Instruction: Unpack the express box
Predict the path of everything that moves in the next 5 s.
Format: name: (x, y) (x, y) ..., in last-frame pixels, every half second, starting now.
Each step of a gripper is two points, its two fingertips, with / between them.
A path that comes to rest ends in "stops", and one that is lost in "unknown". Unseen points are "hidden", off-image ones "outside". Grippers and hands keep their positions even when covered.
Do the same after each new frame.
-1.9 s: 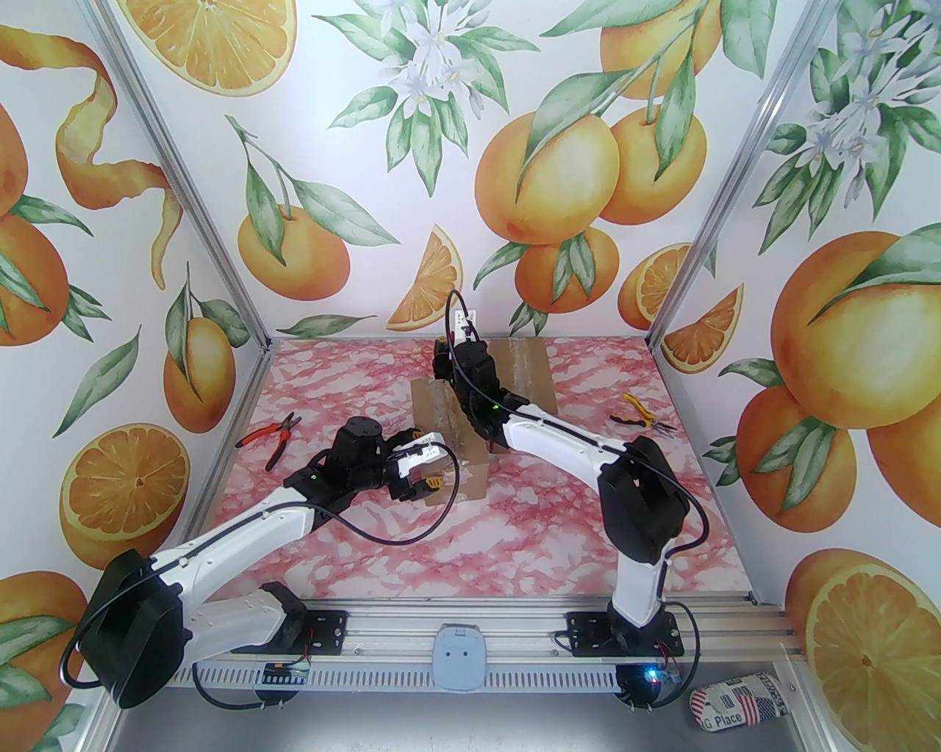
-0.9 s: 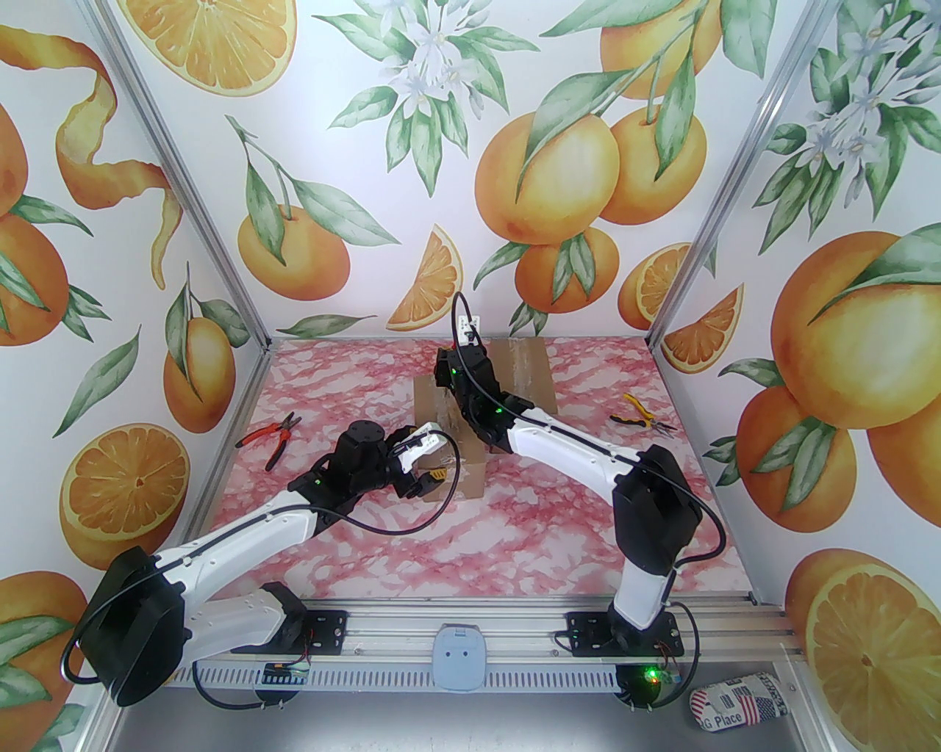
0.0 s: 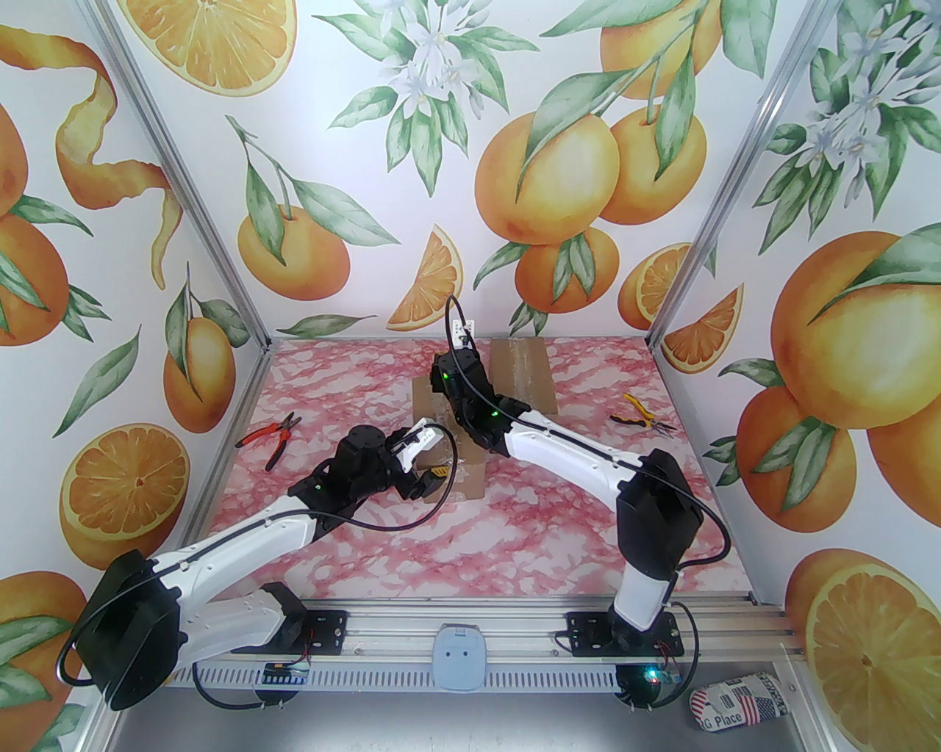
taped cardboard box: (448, 436) (449, 436) (450, 436) (450, 436) (451, 436) (451, 435) (450, 429) (449, 424) (449, 421) (452, 422) (460, 419)
left gripper: (447, 472)/(415, 433) (449, 470)/(415, 433) (450, 468)/(416, 433) (451, 468)/(417, 433) (452, 468)/(417, 433) (453, 467)/(417, 432) (454, 459)/(416, 427) (454, 451)/(414, 421) (453, 447)/(411, 419) (449, 454)/(408, 419) (451, 459)/(420, 419)

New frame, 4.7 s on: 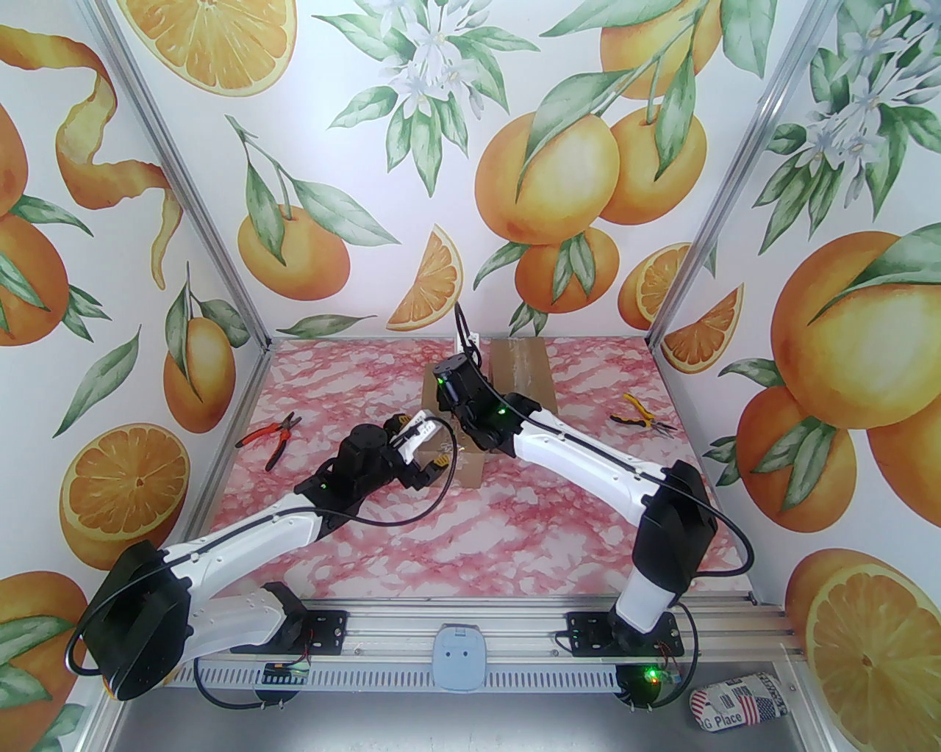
taped cardboard box: (453, 423) (465, 416) (467, 416) (463, 419) (456, 430) (449, 437) (447, 439) (447, 439) (447, 439) (449, 439) (454, 443)
left gripper: (447, 460)/(407, 419) (454, 458)/(428, 419) (460, 456)/(433, 420) (445, 444)/(407, 413) (411, 409)/(372, 387) (426, 387)/(417, 378) (427, 392)/(422, 385) stops
right gripper: (441, 376)/(450, 374) (444, 369)/(453, 367) (448, 370)/(457, 369) (447, 375)/(456, 373) (443, 383)/(452, 381) (438, 391)/(446, 387) (433, 397)/(442, 391) (432, 398)/(440, 392) (431, 398)/(440, 392) (434, 399)/(443, 393) (440, 404)/(450, 398)

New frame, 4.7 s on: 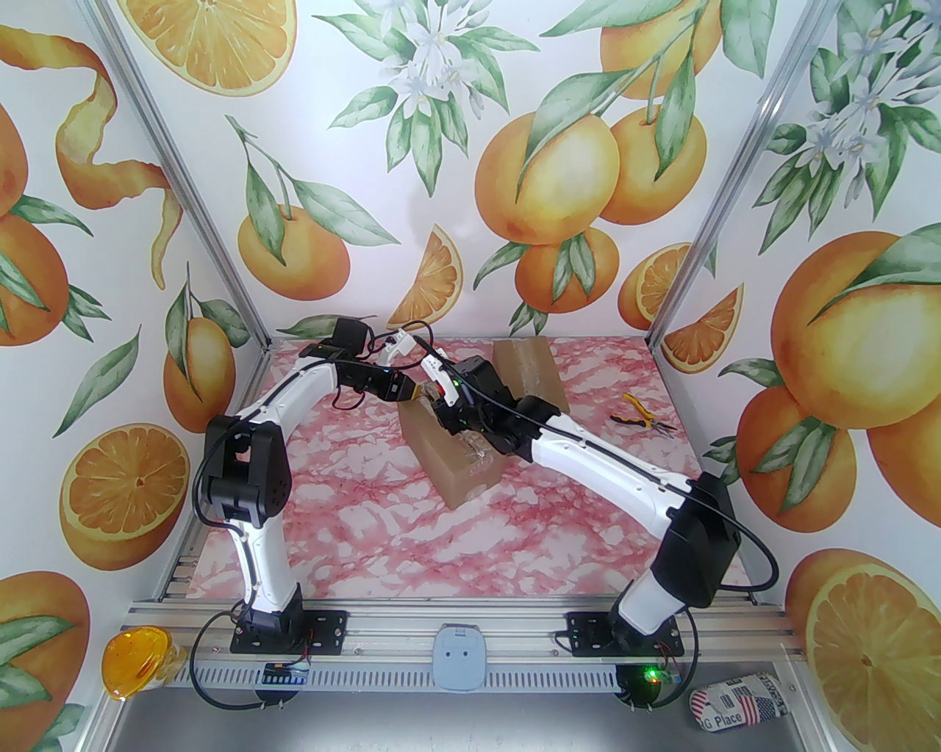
taped cardboard box: (450, 439) (457, 445) (464, 450) (468, 451) (471, 451) stops
red utility knife: (443, 392) (453, 399) (474, 406) (495, 413) (518, 416) (529, 418) (540, 420) (544, 423) (539, 427) (541, 432) (554, 442)
left gripper: (423, 394)/(419, 386) (426, 398)/(423, 391) (429, 405)/(426, 398) (429, 407)/(426, 399) (423, 406)/(421, 397) (412, 401)/(410, 392) (401, 396)/(399, 387) (405, 397)/(402, 389) (429, 407)/(427, 398) (444, 413)/(443, 404) (442, 413)/(440, 404)
right gripper: (435, 399)/(444, 394) (444, 407)/(454, 401) (463, 412)/(473, 406) (481, 416)/(493, 410) (501, 418)/(513, 412) (512, 419)/(524, 413) (523, 421)/(535, 415) (528, 423)/(540, 417) (524, 427)/(536, 421) (526, 433)/(538, 427) (538, 443)/(550, 437)

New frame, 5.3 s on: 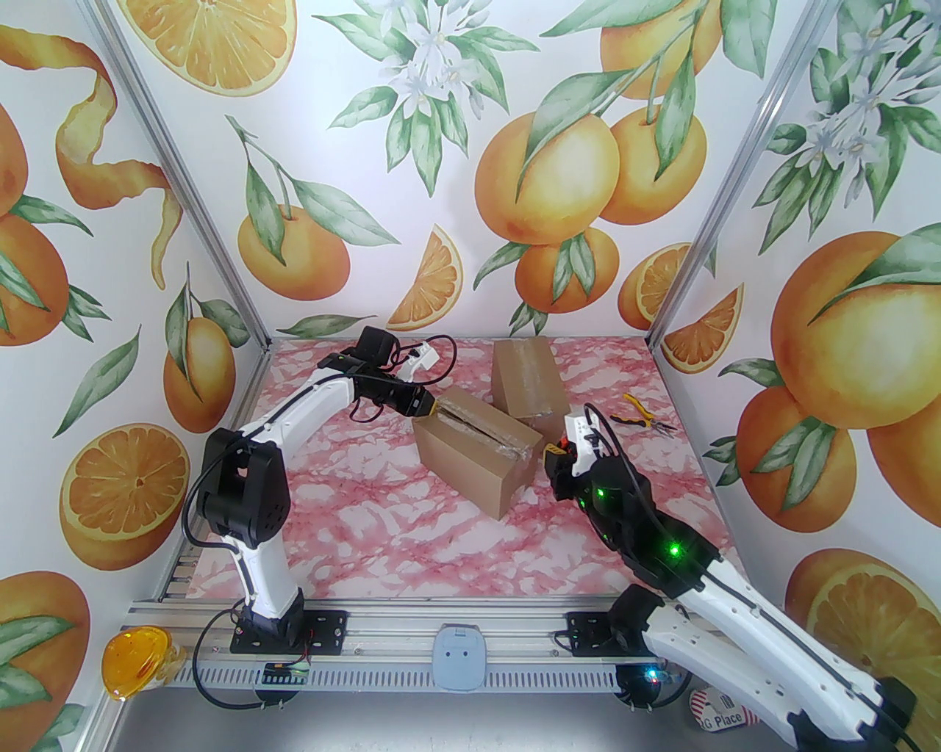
taped cardboard box: (478, 449) (451, 447) (440, 442) (433, 438) (432, 436) (429, 433) (423, 430) (418, 427) (424, 421) stops
red utility knife: (562, 448) (526, 429) (520, 414) (515, 404) (514, 402) (512, 401) (508, 400) (506, 403) stops
left gripper: (438, 411)/(437, 402) (406, 420)/(404, 410) (421, 439)/(410, 393) (438, 454)/(429, 389) (451, 459)/(454, 397) (450, 461)/(451, 401) (450, 454)/(446, 399) (449, 446)/(438, 395) stops
right gripper: (547, 448)/(559, 444) (516, 432)/(526, 426) (511, 418)/(518, 408) (507, 409)/(513, 396) (505, 409)/(511, 396) (503, 408)/(508, 395) (500, 408)/(504, 395) (498, 409)/(501, 397) (500, 412)/(504, 400) stops

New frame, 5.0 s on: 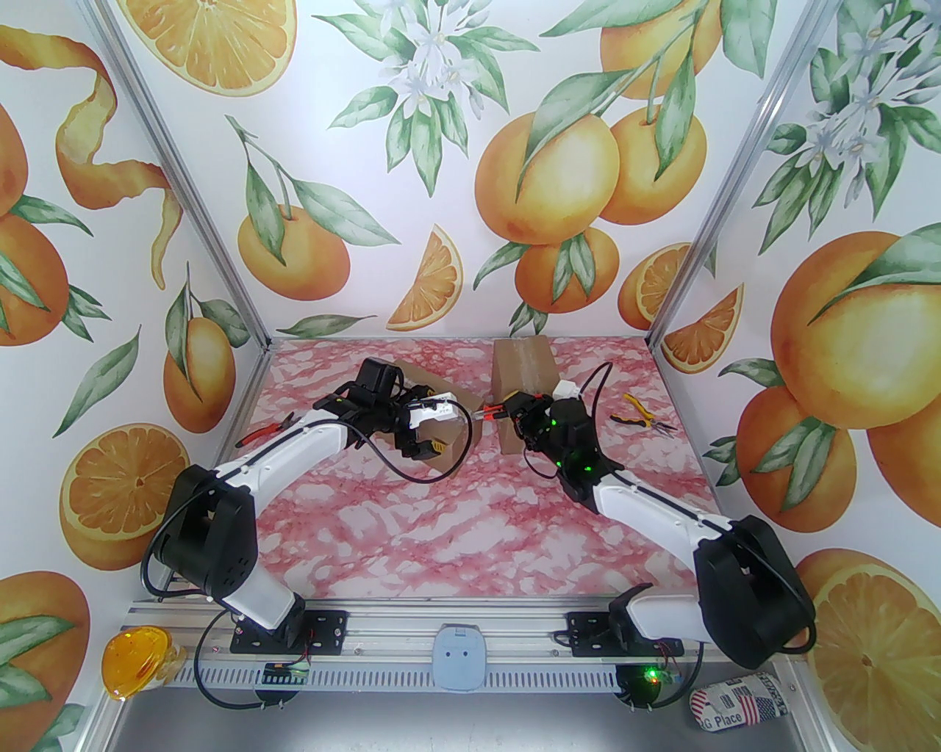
taped cardboard box: (428, 417) (449, 411) (449, 408) (451, 406) (453, 405) (451, 402) (451, 402) (451, 401) (451, 401) (447, 399) (443, 395)
red utility knife: (509, 408) (507, 414) (508, 416) (509, 412) (511, 405) (508, 397) (504, 385) (503, 390) (503, 396) (498, 392) (493, 386)
left gripper: (447, 447)/(434, 395) (444, 445)/(434, 393) (446, 440)/(436, 390) (449, 439)/(440, 389) (451, 441)/(444, 389) (451, 442)/(447, 392) (453, 441)/(447, 391) (455, 439)/(447, 389) (460, 435)/(451, 391) stops
right gripper: (504, 416)/(504, 401) (515, 416)/(510, 403) (514, 419)/(509, 404) (511, 417)/(508, 403) (510, 411)/(508, 398) (504, 405)/(503, 391) (500, 394)/(500, 381) (497, 399)/(497, 386) (495, 405)/(495, 392) (492, 401)/(494, 387) (488, 394)/(490, 380)

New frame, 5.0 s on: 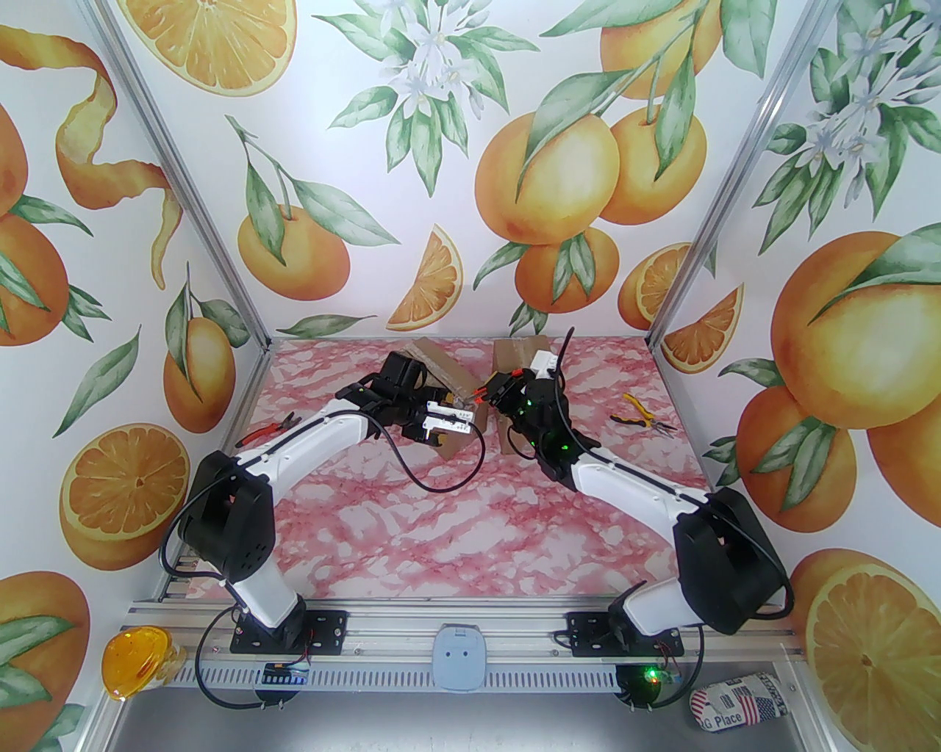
taped cardboard box: (443, 395) (439, 393) (441, 393) (442, 390) (444, 389) (445, 395) (444, 398) (442, 399) (433, 402) (407, 413) (400, 423)
red utility knife: (493, 386) (498, 381) (501, 387) (499, 395) (490, 395) (483, 395) (477, 394) (473, 392) (470, 390) (468, 385) (474, 390)
left gripper: (445, 438)/(453, 398) (448, 426)/(449, 393) (456, 423)/(448, 390) (460, 419)/(448, 380) (447, 419)/(440, 371) (441, 388)/(437, 364) (432, 365)/(431, 356) (420, 358)/(418, 349) (401, 362)/(399, 352) (365, 396)/(364, 386) (358, 419)/(357, 409)
right gripper: (488, 394)/(490, 380) (491, 388)/(492, 377) (496, 393)/(496, 381) (493, 401)/(492, 388) (489, 401)/(486, 388) (485, 399)/(482, 387) (481, 397)/(477, 385) (476, 395)/(472, 383) (471, 393)/(466, 381) (468, 390)/(462, 379) (474, 395)/(469, 384)

